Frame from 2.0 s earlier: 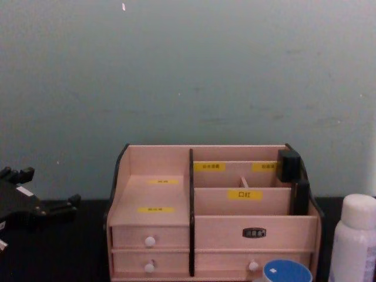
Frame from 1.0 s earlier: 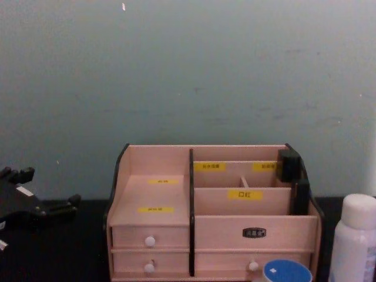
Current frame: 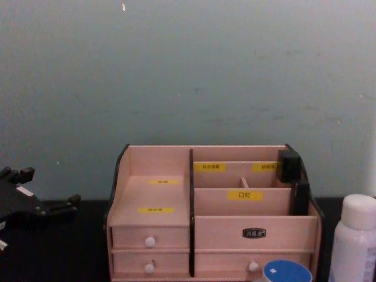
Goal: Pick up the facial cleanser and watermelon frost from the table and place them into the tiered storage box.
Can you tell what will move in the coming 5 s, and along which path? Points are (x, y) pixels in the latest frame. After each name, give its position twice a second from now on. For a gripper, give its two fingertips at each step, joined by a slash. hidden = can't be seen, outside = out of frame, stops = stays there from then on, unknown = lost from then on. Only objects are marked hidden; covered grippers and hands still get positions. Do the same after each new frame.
white spray bottle: (355, 248) (355, 248) (355, 248) (355, 248) (355, 248) (355, 248) (355, 248) (355, 248) (356, 245) (357, 242) (353, 230)
right gripper: outside outside outside outside outside (341, 277)/(358, 249) (335, 276)/(354, 247) (335, 274)/(354, 247) (339, 268)/(354, 244) (343, 263)/(354, 242) (341, 247)/(351, 230)

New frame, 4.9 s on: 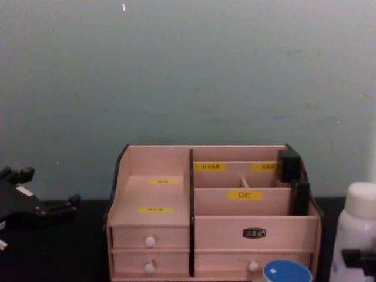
white spray bottle: (357, 240) (338, 191) (318, 141) (272, 125) (240, 125) (229, 128) (227, 135) (226, 147) (225, 160) (224, 166) (222, 168)
right gripper: (345, 258)/(355, 240) (326, 204)/(336, 189) (306, 150)/(317, 138) (260, 131)/(272, 123) (228, 129)/(240, 122) (217, 132)/(230, 125) (216, 138)/(227, 130) (214, 152)/(226, 143) (213, 165)/(225, 156) (211, 172)/(225, 161) (210, 175)/(227, 161)

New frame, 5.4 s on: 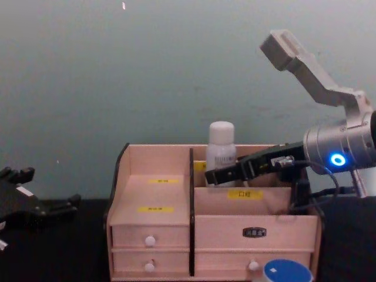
right gripper: (208, 177)/(228, 160) (233, 192)/(253, 171) (257, 206)/(278, 182) (280, 229)/(303, 200) (292, 272)/(318, 238) (285, 277)/(309, 248) (277, 281)/(300, 257) (267, 281)/(294, 256) (265, 281)/(291, 256) (266, 281)/(288, 259) (269, 280)/(292, 254)

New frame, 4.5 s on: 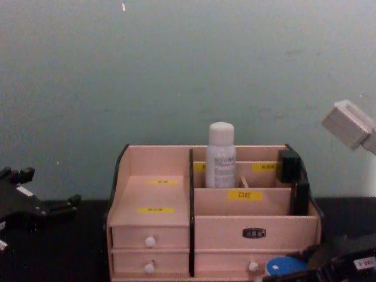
frosted jar with blue lid: (288, 277) (291, 274) (287, 252) (249, 203) (217, 187) (188, 181) (159, 175) (158, 179) (159, 181) (159, 183) (159, 184)
right gripper: (266, 281)/(288, 259) (269, 280)/(292, 254) (266, 246)/(286, 224) (230, 193)/(251, 175) (198, 176)/(218, 162) (168, 170)/(187, 158) (138, 163)/(156, 154) (138, 168)/(156, 159) (139, 171)/(156, 162) (136, 172)/(158, 161) (136, 166)/(161, 155)

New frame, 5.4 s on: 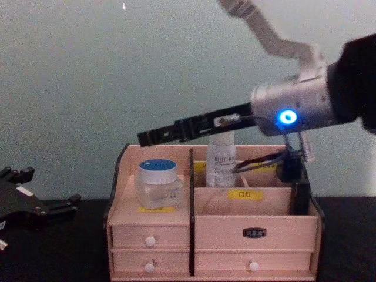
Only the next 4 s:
right gripper: (140, 140)/(164, 132) (205, 95)/(240, 84) (296, 108)/(340, 96) (324, 150)/(368, 136) (334, 196)/(375, 179) (329, 206)/(375, 188) (327, 210)/(374, 192) stops

